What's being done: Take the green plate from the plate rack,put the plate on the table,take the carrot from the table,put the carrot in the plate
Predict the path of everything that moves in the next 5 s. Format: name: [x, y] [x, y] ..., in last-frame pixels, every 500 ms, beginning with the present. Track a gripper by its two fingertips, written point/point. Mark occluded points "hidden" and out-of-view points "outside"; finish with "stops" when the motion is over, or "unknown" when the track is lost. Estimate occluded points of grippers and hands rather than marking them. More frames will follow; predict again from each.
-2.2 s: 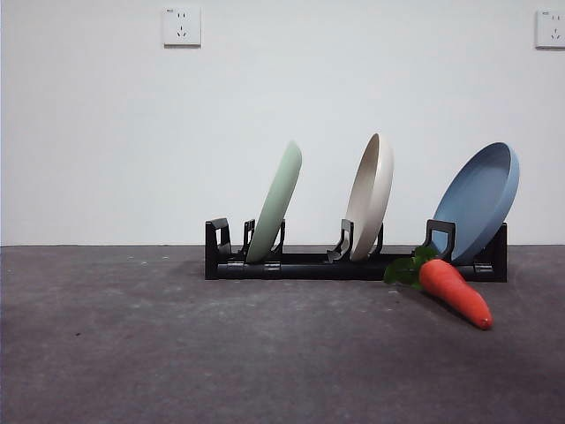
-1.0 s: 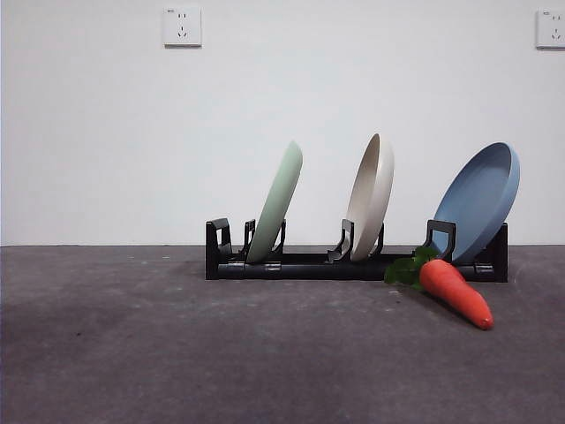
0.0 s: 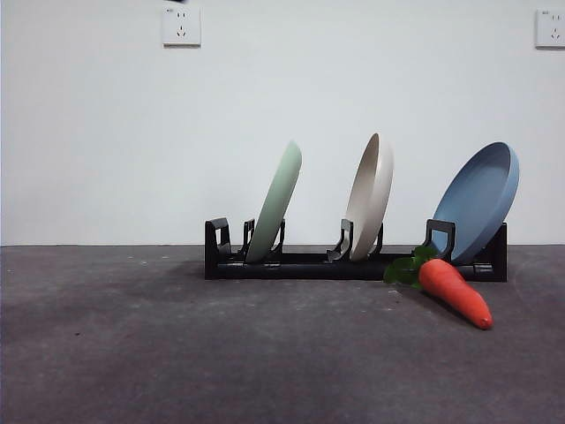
green plate: [275, 201] [275, 201] [275, 201] [275, 201] [267, 108] [257, 115] [272, 242] [285, 299] stops
left gripper: outside [261, 146]/[312, 131] [275, 176]/[303, 171] [282, 175]/[298, 177] [278, 65]/[290, 69] [272, 90]/[282, 99] [290, 248]/[300, 263] [307, 225]/[334, 237] [315, 87]/[367, 92] outside outside
right gripper: outside outside outside outside outside outside outside outside outside [428, 203]/[504, 220] [419, 289]/[484, 290]

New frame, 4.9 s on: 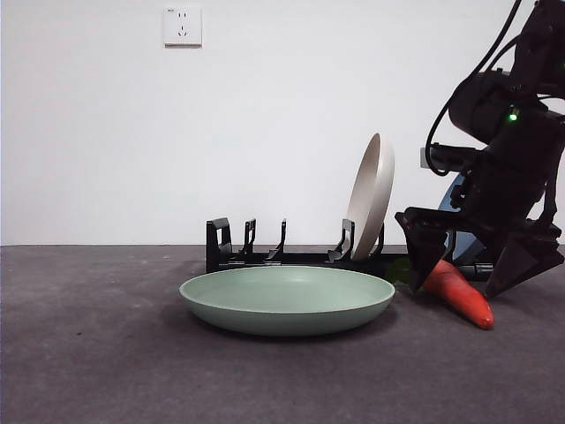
orange carrot with green leaves: [444, 286] [456, 268] [305, 253] [277, 285] stops
right gripper: [414, 291]/[488, 296] [436, 278]/[466, 267] [289, 260]/[322, 250] [258, 285]/[304, 274] [287, 174]/[366, 195] [468, 0]/[524, 60] outside outside outside outside outside

